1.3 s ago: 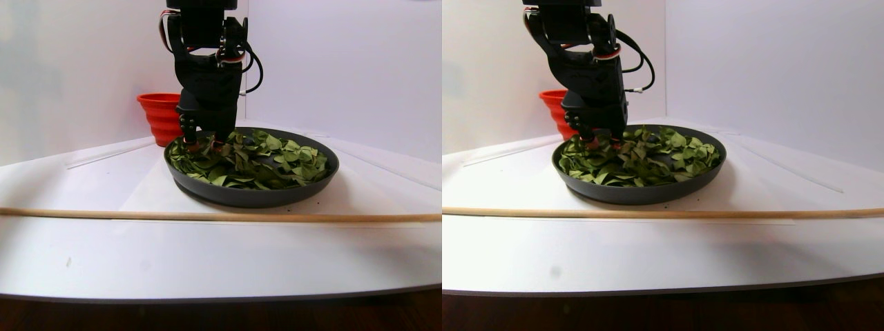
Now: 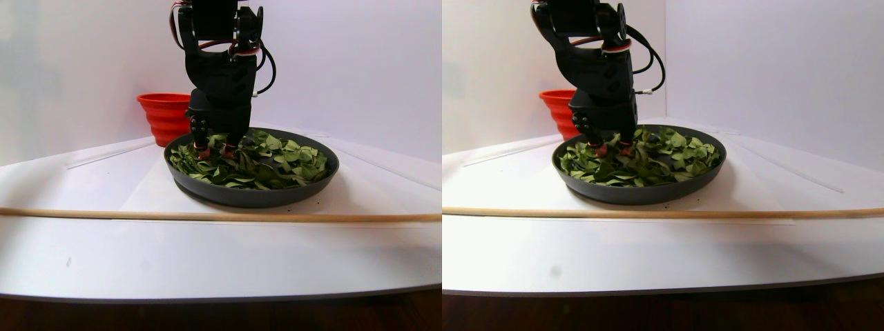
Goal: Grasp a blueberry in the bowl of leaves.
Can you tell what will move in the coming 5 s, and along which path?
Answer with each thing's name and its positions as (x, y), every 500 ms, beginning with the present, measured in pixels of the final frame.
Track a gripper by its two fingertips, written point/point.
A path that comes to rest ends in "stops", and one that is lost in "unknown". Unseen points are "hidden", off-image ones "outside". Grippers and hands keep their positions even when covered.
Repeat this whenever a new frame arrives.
black robot gripper: (202, 156)/(228, 153) (202, 156)/(228, 153) (199, 156)/(225, 154) (202, 150)/(227, 148) (206, 146)/(231, 143) (215, 145)/(239, 142) (223, 144)/(247, 141) (231, 144)/(254, 141) stops

